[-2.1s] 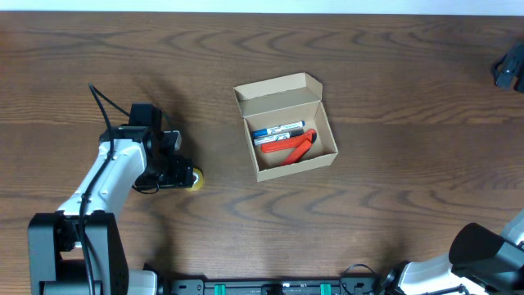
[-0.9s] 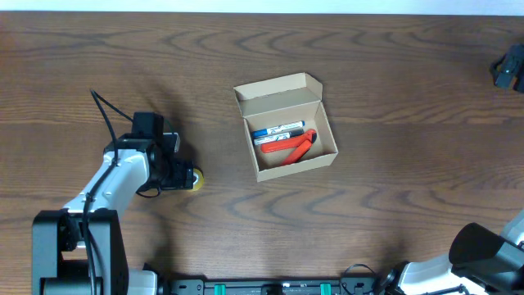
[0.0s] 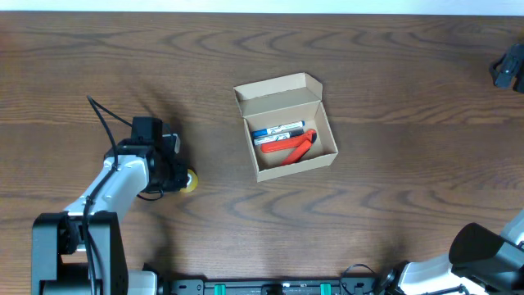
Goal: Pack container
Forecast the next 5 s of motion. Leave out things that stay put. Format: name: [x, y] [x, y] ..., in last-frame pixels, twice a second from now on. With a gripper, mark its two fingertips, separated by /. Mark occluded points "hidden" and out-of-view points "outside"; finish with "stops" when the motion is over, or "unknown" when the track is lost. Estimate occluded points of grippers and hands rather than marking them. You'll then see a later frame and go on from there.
yellow tape roll: [186, 181] [215, 120] [286, 127] [283, 139] [270, 153] stops
robot's left gripper: [177, 182]/[179, 182] [205, 117]/[206, 118] [285, 117]/[285, 118] [276, 127]/[276, 128] [265, 139]/[267, 148] [261, 128]/[269, 156] [243, 91]/[245, 93] [137, 44]/[138, 44] [174, 100]/[174, 100] [194, 114]/[194, 114] [221, 124]/[222, 124]
robot's right gripper: [498, 65]/outside [497, 65]/outside [497, 65]/outside [497, 65]/outside [497, 66]/outside [497, 66]/outside [513, 68]/[513, 68] [444, 72]/[444, 72] [393, 83]/[393, 84] [366, 95]/[366, 95] [354, 102]/[354, 102]

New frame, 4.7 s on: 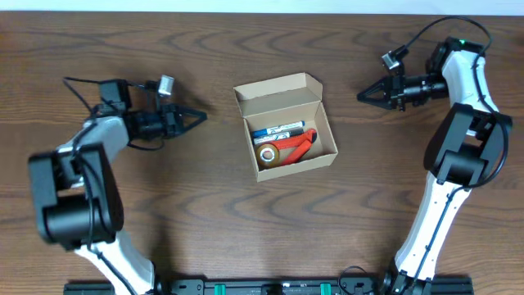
cardboard box with hinged lid: [286, 128] [286, 128] [286, 128] [286, 127] [287, 122] [288, 114] [287, 113] [284, 112] [281, 114] [285, 124] [289, 140]
robot's left gripper: [205, 116]/[205, 116] [225, 121]/[225, 121] [233, 117]/[233, 117] [240, 113]/[241, 112] [248, 108]/[248, 107] [248, 92]/[249, 92] [249, 91]/[249, 91] [249, 87]/[249, 87] [250, 87]/[251, 87] [272, 82]/[272, 82] [273, 143]/[274, 143]
robot's right gripper: [359, 98]/[359, 98] [347, 108]/[347, 108] [325, 109]/[325, 109] [323, 108]/[323, 108] [317, 106]/[317, 106] [316, 105]/[316, 105] [323, 87]/[323, 87] [316, 90]/[316, 90] [309, 72]/[309, 72] [313, 63]/[313, 63] [339, 47]/[339, 47]

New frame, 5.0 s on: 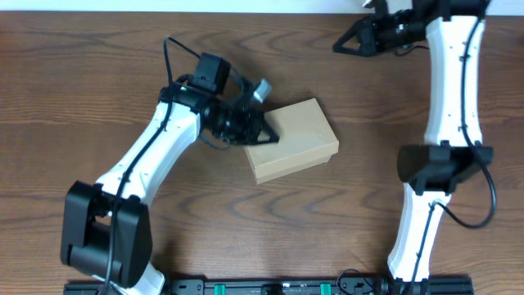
robot's left gripper: [273, 143]/[274, 143] [138, 128]/[182, 130] [97, 130]/[146, 126] [95, 131]/[143, 125] [95, 131]/[143, 125] [95, 132]/[143, 126] [99, 129]/[147, 123] [129, 113]/[171, 116] [138, 168]/[183, 165] [99, 185]/[147, 171] [87, 188]/[134, 170]
robot's right gripper: [339, 47]/[339, 47] [402, 20]/[418, 16] [355, 47]/[379, 40] [305, 103]/[306, 103] [285, 140]/[285, 140] [283, 149]/[283, 149] [281, 135]/[281, 135] [367, 72]/[384, 72] [416, 95]/[434, 96] [393, 141]/[429, 142] [390, 161]/[415, 159]

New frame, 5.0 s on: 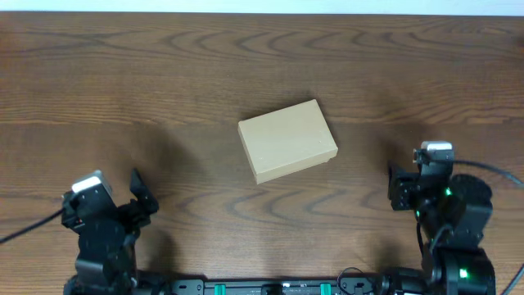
robot's left gripper: [87, 188]/[134, 170] [90, 197]/[137, 181] [93, 214]/[140, 199] [94, 222]/[141, 208] [94, 224]/[141, 210] [94, 224]/[141, 210] [94, 224]/[141, 210] [94, 224]/[141, 210] [94, 224]/[141, 210] [94, 224]/[141, 210] [77, 165]/[126, 148]
robot's right gripper: [390, 161]/[415, 159] [366, 170]/[410, 159] [365, 171]/[410, 160] [370, 153]/[418, 140] [369, 153]/[422, 140] [378, 154]/[429, 151] [367, 162]/[415, 156] [358, 168]/[403, 160] stops

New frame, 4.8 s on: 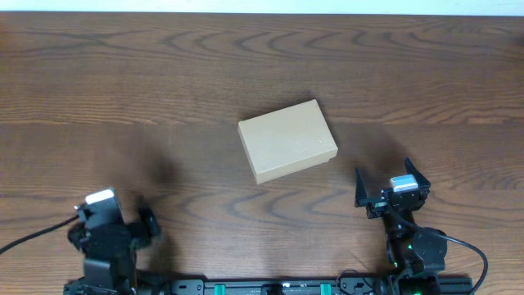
robot's left gripper: [92, 208]/[139, 193] [81, 158]/[126, 141] [84, 168]/[127, 150] [108, 170]/[150, 160] [124, 168]/[166, 164] [125, 168]/[167, 164] [124, 168]/[166, 164] stops

